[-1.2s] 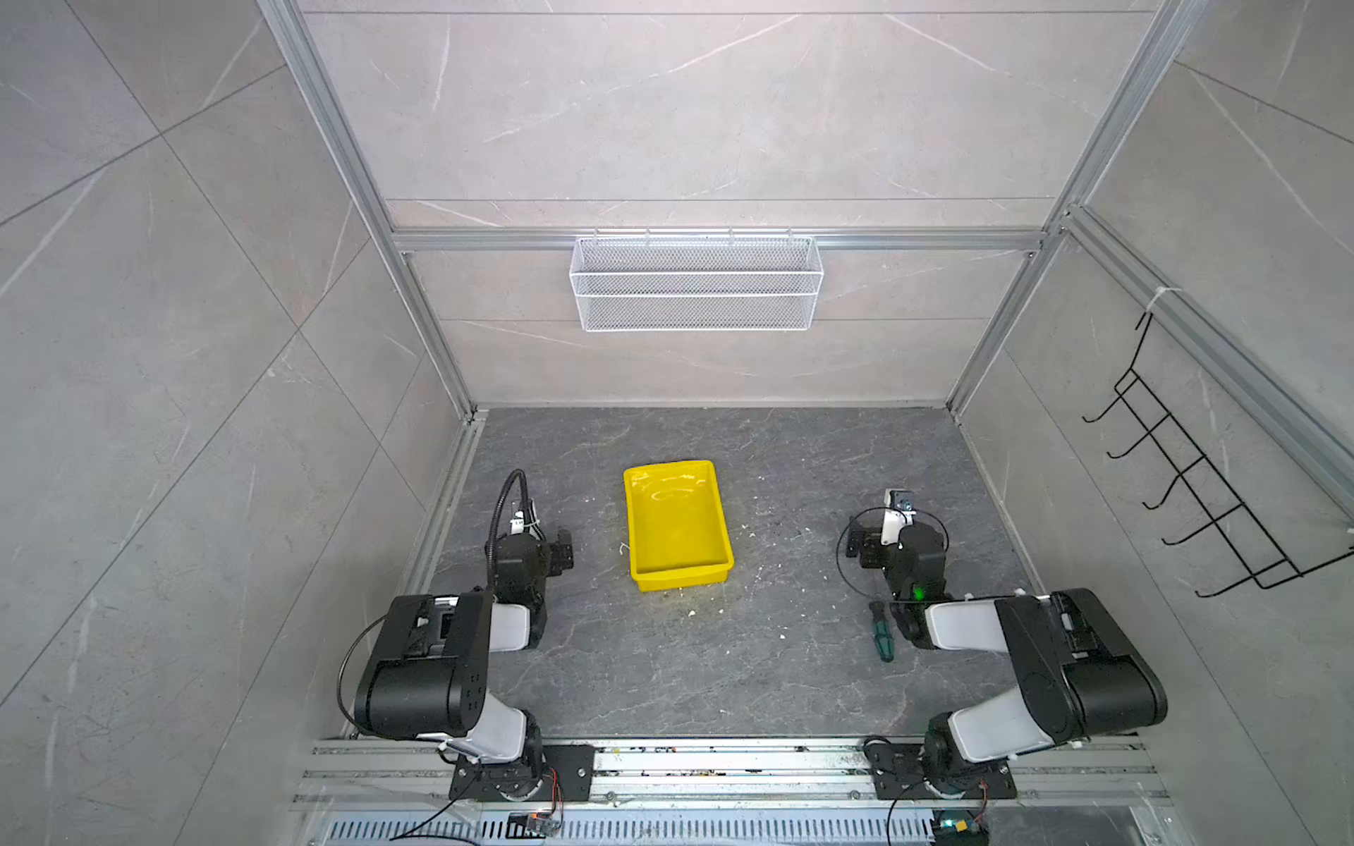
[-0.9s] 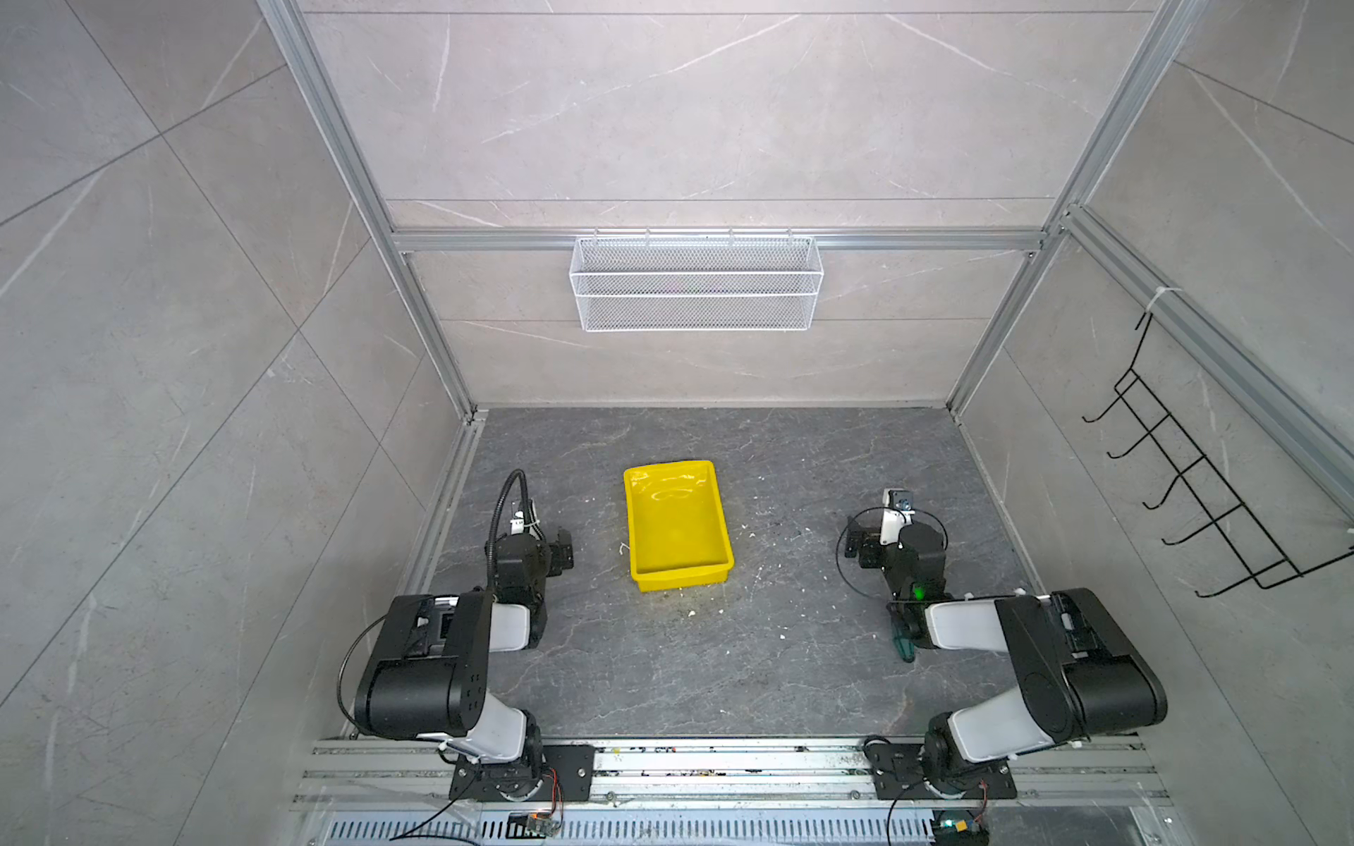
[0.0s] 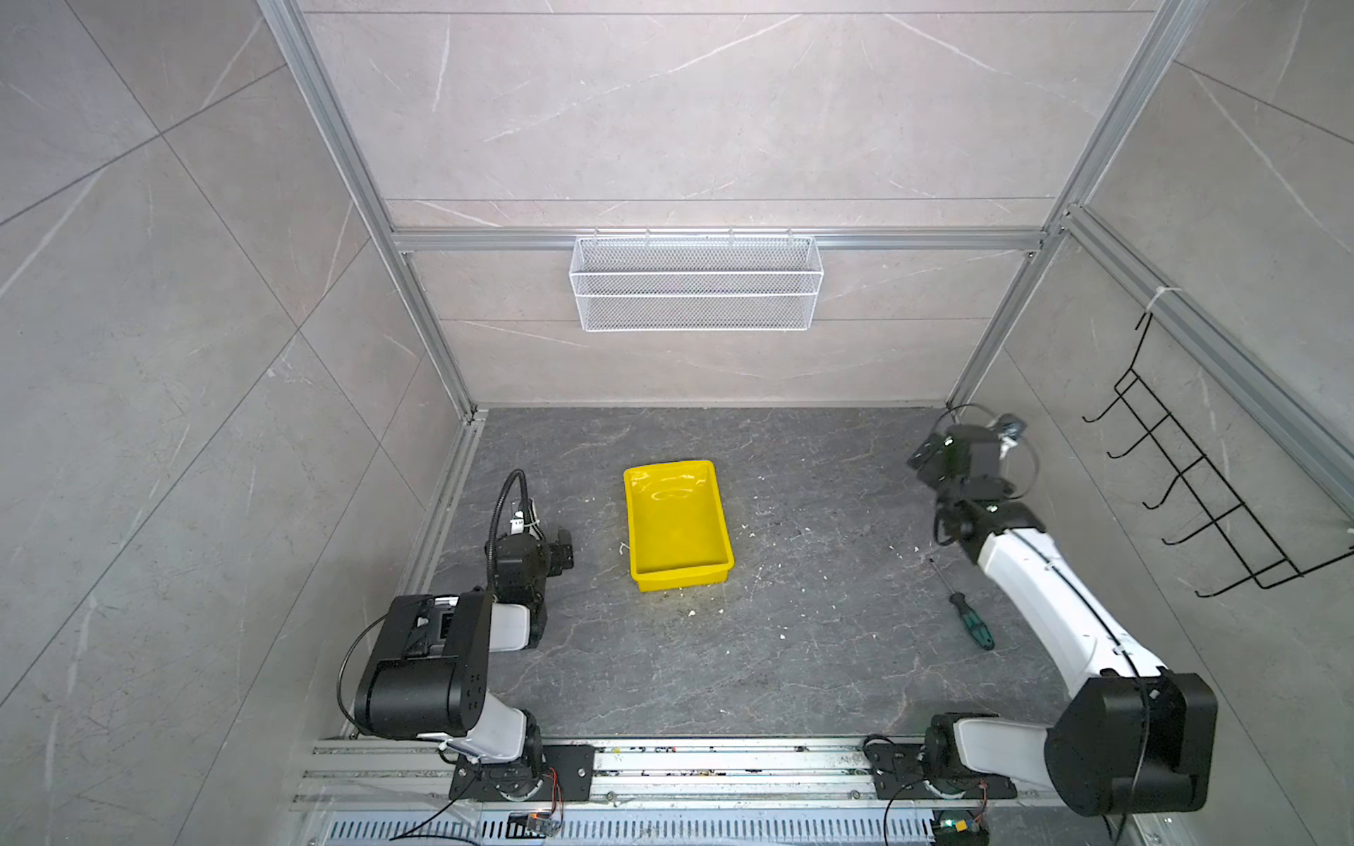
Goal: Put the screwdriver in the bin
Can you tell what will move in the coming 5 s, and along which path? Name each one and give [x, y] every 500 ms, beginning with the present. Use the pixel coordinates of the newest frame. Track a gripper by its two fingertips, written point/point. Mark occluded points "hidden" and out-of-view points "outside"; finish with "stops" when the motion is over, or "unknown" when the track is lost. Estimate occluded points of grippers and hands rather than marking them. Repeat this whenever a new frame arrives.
green-handled screwdriver: [965, 609] [988, 600] [945, 602] [897, 594] [865, 587] [869, 588] [859, 578] [801, 535] [704, 509] [661, 528] [664, 537]
right gripper: [944, 470]/[965, 457] [987, 573]/[1010, 558] [971, 586]/[992, 574] [917, 578]/[938, 575] [871, 572]/[890, 576] [867, 574]/[880, 576] [857, 565]/[870, 567] [797, 521]/[810, 522] [697, 494]/[710, 494] [651, 513]/[667, 512] [719, 508]/[739, 506]

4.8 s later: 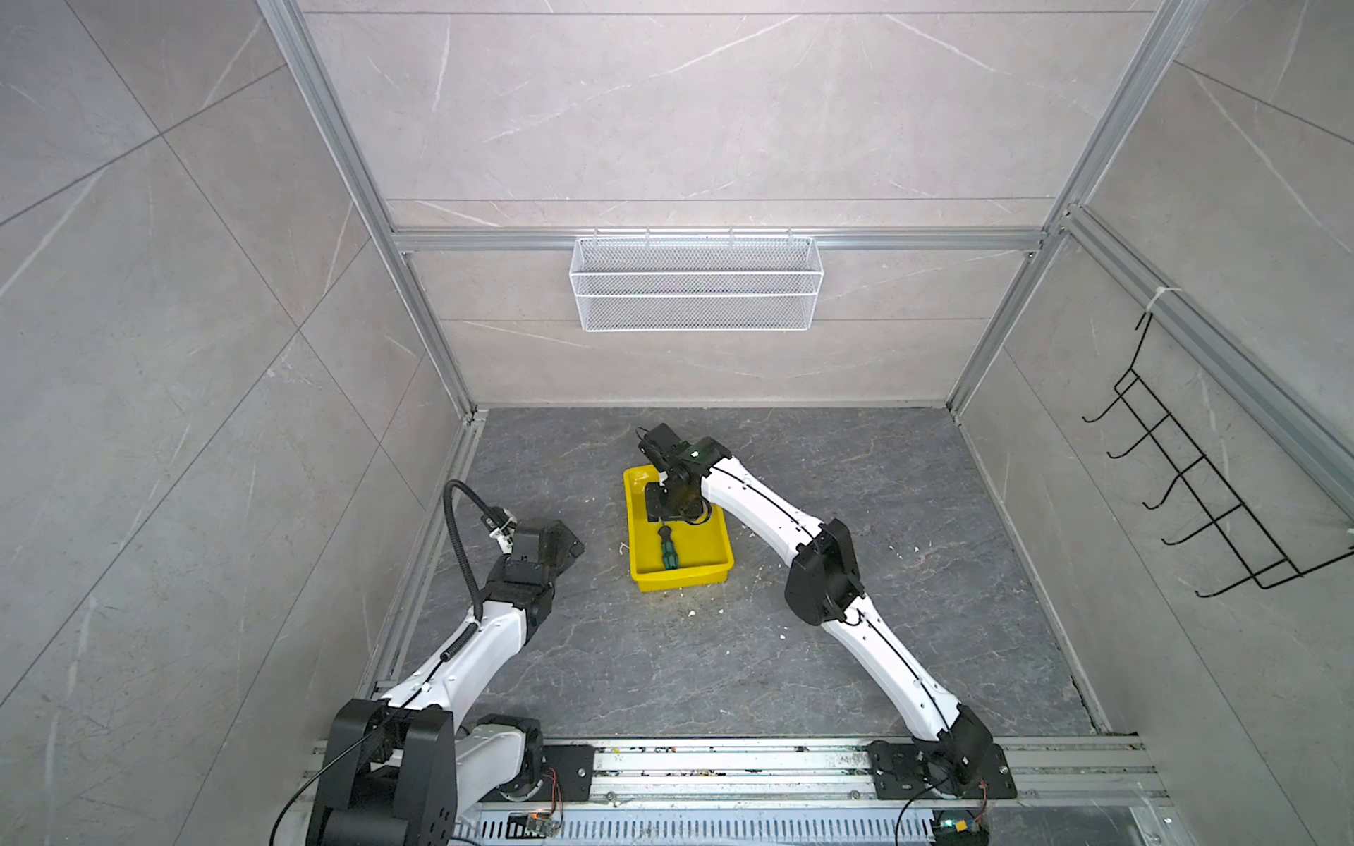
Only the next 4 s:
left gripper: [529, 556]/[537, 550] [529, 553]/[537, 547] [530, 552]/[539, 546] [531, 552]/[539, 546] [535, 550]/[544, 544] [545, 536]/[555, 532] [535, 525]/[546, 525] [530, 528]/[541, 528] [525, 532]/[535, 532]
right gripper: [654, 522]/[673, 520] [794, 491]/[815, 490] [869, 507]/[888, 507] [880, 531]/[893, 531] [887, 523]/[899, 523] stops

